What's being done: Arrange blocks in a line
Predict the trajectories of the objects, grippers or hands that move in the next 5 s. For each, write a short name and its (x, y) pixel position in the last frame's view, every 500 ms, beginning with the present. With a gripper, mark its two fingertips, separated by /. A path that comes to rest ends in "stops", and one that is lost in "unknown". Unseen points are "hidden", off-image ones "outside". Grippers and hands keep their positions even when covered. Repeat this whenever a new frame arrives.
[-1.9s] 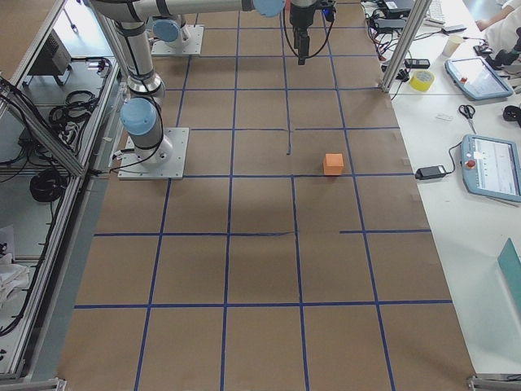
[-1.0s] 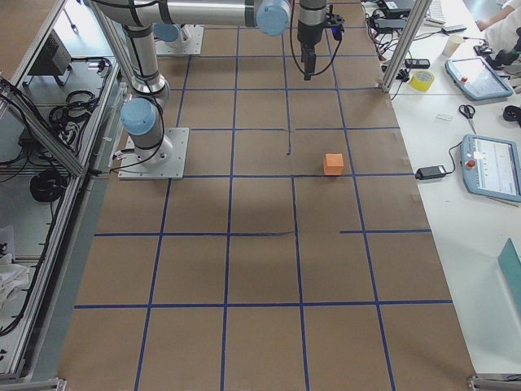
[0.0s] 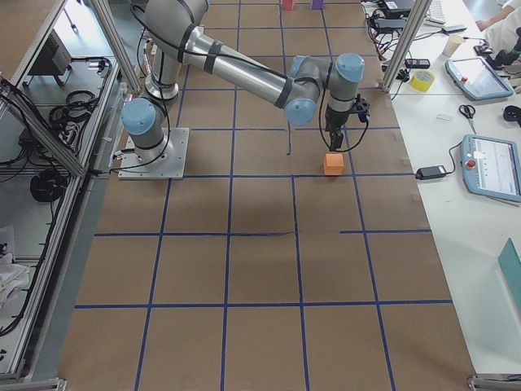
orange block: (333, 164) (333, 164) (333, 163) (335, 154) (325, 119) (310, 75) (305, 68) (303, 69) stops
robot's right gripper: (328, 133)/(332, 151) (329, 150)/(333, 168) (328, 157)/(332, 174) (331, 158)/(333, 169) (329, 118)/(332, 129) (309, 72)/(310, 81) (298, 62)/(299, 71) (299, 66)/(300, 74) (297, 69)/(298, 76) (300, 65)/(301, 77) (306, 58)/(307, 72)

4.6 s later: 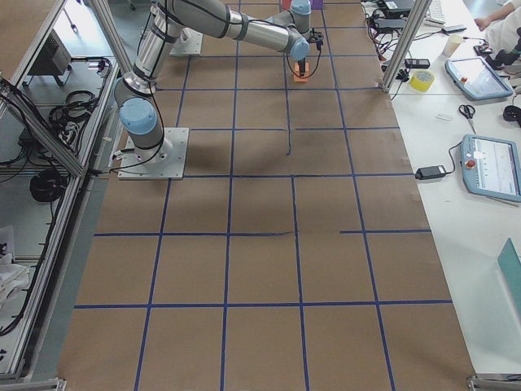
robot's left gripper: outside outside (300, 7)/(302, 18) (308, 42)/(312, 53) (309, 58)/(312, 69) (305, 64)/(307, 77) (304, 68)/(305, 79) (306, 61)/(307, 69) (312, 26)/(315, 32) outside/(309, 4) outside
robot's right gripper: (301, 63)/(302, 76) (307, 59)/(308, 73) (295, 56)/(297, 72) (281, 42)/(285, 58) (273, 41)/(277, 57) stops

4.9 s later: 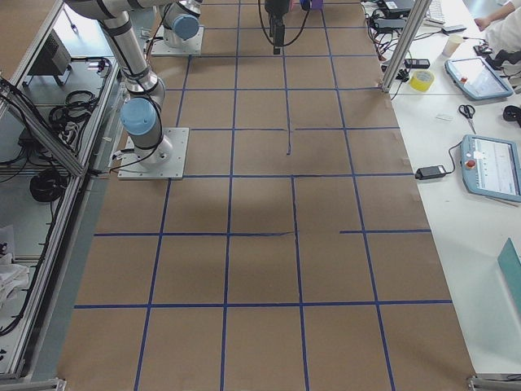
robot's left gripper: outside outside outside/(311, 2) (309, 1)/(310, 6) (308, 3)/(309, 9) (309, 2)/(310, 8) (309, 2)/(310, 8) outside/(309, 7) outside outside outside

